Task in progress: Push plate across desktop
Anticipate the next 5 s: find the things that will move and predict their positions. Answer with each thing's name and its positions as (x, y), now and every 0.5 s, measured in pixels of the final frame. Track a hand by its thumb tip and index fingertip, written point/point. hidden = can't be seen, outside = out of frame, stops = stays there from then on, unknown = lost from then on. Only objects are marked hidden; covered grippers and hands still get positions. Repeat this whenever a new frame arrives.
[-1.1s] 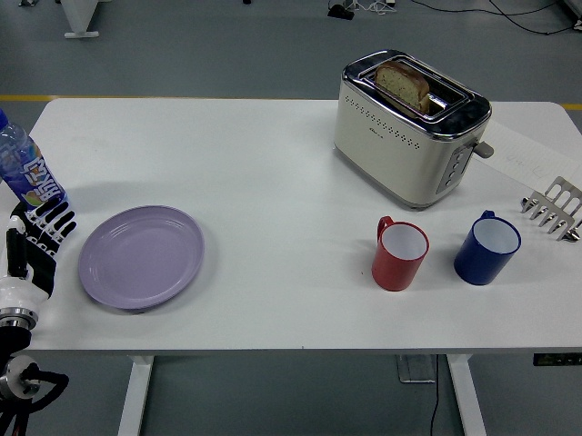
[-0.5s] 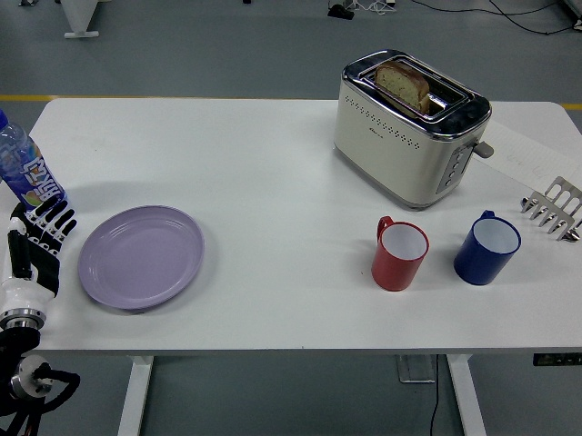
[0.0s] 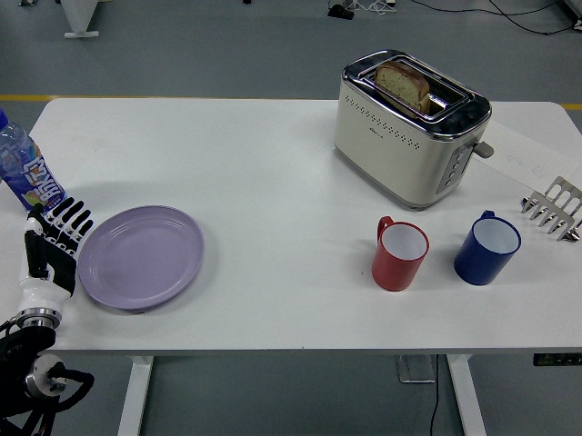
purple plate: (141, 257) (146, 257) (152, 255) (164, 255) (180, 258) (200, 261) (216, 263) (230, 265) (247, 269) (265, 281) (272, 288)
black and white robot hand: (39, 205)/(72, 199) (50, 205)/(82, 199) (57, 205)/(88, 198) (75, 206)/(105, 199) (95, 206)/(125, 201) (118, 203)/(148, 199) (135, 201)/(165, 197) (151, 200)/(181, 197) (170, 201)/(200, 199) (192, 209)/(222, 209) (197, 208)/(226, 208)

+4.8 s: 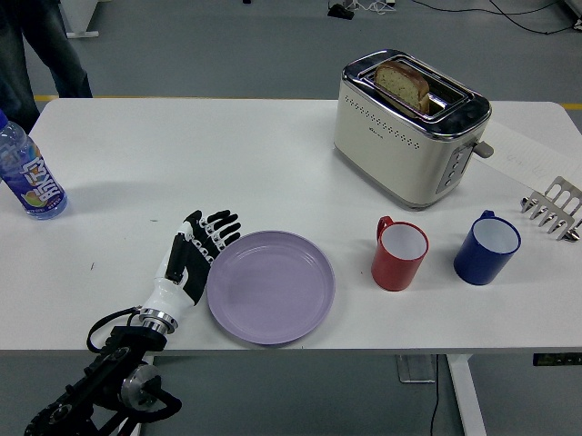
black and white robot hand: (199, 213)/(228, 213) (193, 202)/(223, 201) (140, 178)/(172, 175) (77, 190)/(109, 187) (37, 193)/(70, 188) (35, 188)/(69, 187) (28, 183)/(62, 182) (22, 172)/(56, 172) (18, 166)/(53, 166) (18, 165)/(53, 166) (24, 170)/(59, 171)

